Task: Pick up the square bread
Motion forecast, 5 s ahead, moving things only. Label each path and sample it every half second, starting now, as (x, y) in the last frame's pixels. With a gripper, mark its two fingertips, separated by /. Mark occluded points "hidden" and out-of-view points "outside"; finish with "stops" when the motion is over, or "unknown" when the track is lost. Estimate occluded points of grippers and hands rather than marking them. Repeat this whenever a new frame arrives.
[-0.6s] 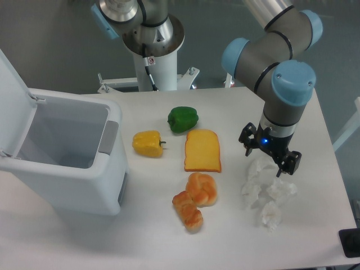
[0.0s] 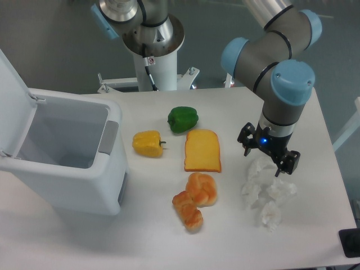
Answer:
oblong golden-brown bread: (188, 211) (188, 211) (188, 211) (188, 211) (188, 211) (188, 211) (188, 211) (190, 213) (198, 214) (209, 204) (223, 181)
gripper: (277, 174)/(249, 156) (265, 170)/(238, 153) (238, 174)/(209, 162) (221, 190)/(190, 184) (212, 205)/(181, 204) (206, 209)/(175, 210) (201, 213)/(176, 215) (192, 215)/(185, 216) (199, 218)/(191, 218) (209, 208)/(205, 207) (226, 178)/(222, 176)

